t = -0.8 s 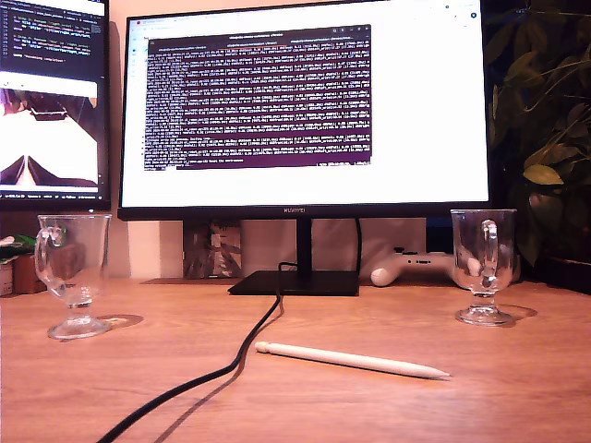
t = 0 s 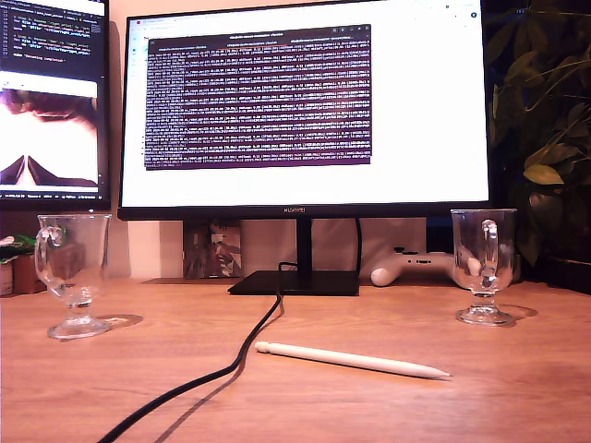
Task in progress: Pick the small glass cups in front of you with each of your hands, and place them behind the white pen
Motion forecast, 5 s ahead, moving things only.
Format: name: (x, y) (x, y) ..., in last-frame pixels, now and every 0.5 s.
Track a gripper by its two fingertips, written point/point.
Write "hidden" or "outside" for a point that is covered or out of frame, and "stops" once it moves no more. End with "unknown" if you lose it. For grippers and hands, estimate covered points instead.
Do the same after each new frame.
clear glass cup: (76, 272) (76, 272) (76, 272) (76, 272) (76, 272) (76, 272) (78, 271) (83, 269) (88, 267) (96, 265) (105, 262)
left gripper: outside outside outside outside (40, 174)/(6, 191) (77, 207)/(19, 226) (80, 235)/(29, 253) (75, 243)/(41, 254) (71, 250)/(54, 255) (77, 249)/(63, 253) (85, 246)/(71, 251)
right gripper: outside outside outside (522, 106)/(562, 122) (489, 168)/(535, 187) (470, 195)/(526, 216) (456, 199)/(507, 214) (459, 204)/(508, 218) (463, 208)/(510, 221) (464, 222)/(503, 231) (464, 237)/(494, 242)

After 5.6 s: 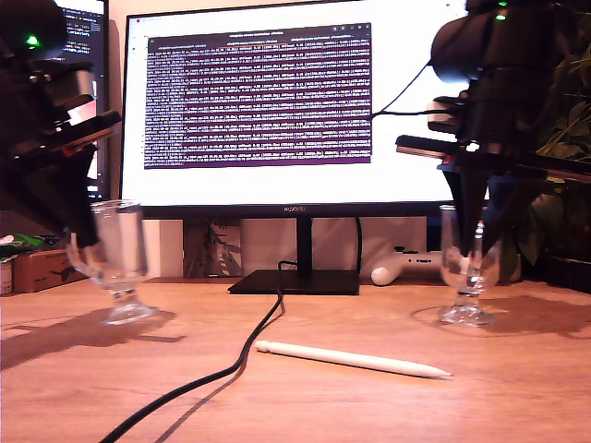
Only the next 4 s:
clear glass cup: (115, 258) (152, 257) (181, 238) (202, 209) (229, 206) (248, 203) (260, 213) (279, 241) (291, 258)
clear glass cup: (469, 262) (431, 271) (410, 277) stops
left gripper: (95, 243)/(81, 247) (130, 239)/(116, 243) (158, 220)/(145, 225) (180, 194)/(168, 199) (205, 192)/(193, 196) (224, 189)/(212, 194) (237, 197)/(224, 202) (256, 220)/(243, 225) (267, 234)/(254, 239)
right gripper: (464, 256)/(483, 256) (429, 263)/(449, 262) (413, 269)/(435, 267) (418, 270)/(448, 268) (409, 268)/(452, 270) (401, 237)/(452, 243) (398, 192)/(450, 201) outside outside

